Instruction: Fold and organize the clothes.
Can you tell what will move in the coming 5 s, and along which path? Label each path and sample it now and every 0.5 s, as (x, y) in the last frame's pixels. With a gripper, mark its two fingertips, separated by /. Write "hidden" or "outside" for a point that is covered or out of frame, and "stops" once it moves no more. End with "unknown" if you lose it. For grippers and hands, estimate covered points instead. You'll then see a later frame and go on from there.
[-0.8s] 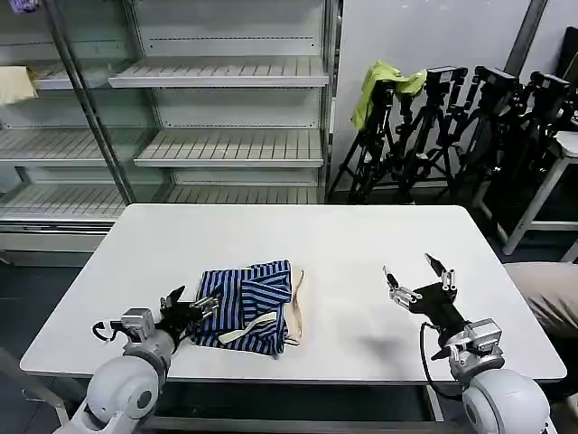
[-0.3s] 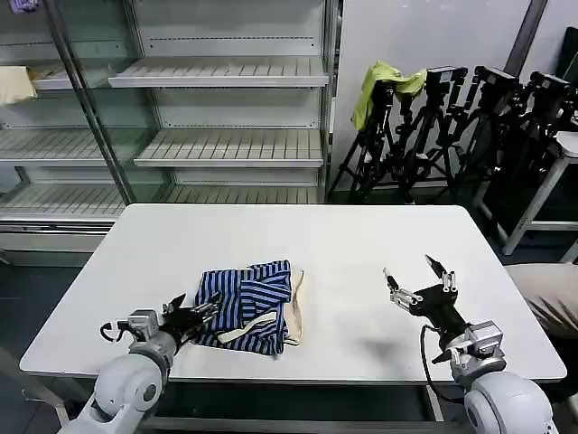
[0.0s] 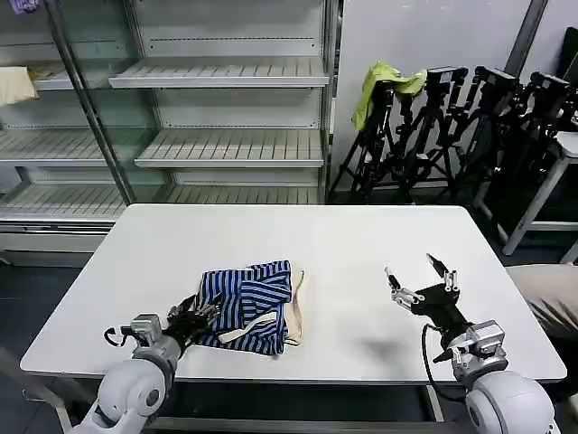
blue striped shirt with cream collar: (249, 307) (250, 307) (224, 302) (131, 292) (195, 304) (244, 310) (264, 308) (277, 305) stops
robot's left gripper: (209, 299)/(209, 299) (210, 303)/(210, 303) (187, 285)/(187, 285) (92, 257)/(92, 257) (203, 268)/(203, 268) (307, 297)/(307, 297) (316, 266)/(316, 266) (319, 260)/(349, 279) (287, 244)/(320, 260) (170, 237)/(208, 248) (95, 275)/(140, 282)
robot's right gripper: (386, 263)/(420, 251) (384, 264)/(420, 252) (383, 266)/(418, 255) (377, 264)/(411, 253) (388, 267)/(423, 256) (400, 267)/(435, 256) (404, 262)/(439, 251) (406, 251)/(441, 242) (391, 240)/(425, 230) (379, 235)/(413, 224) (379, 251)/(413, 240)

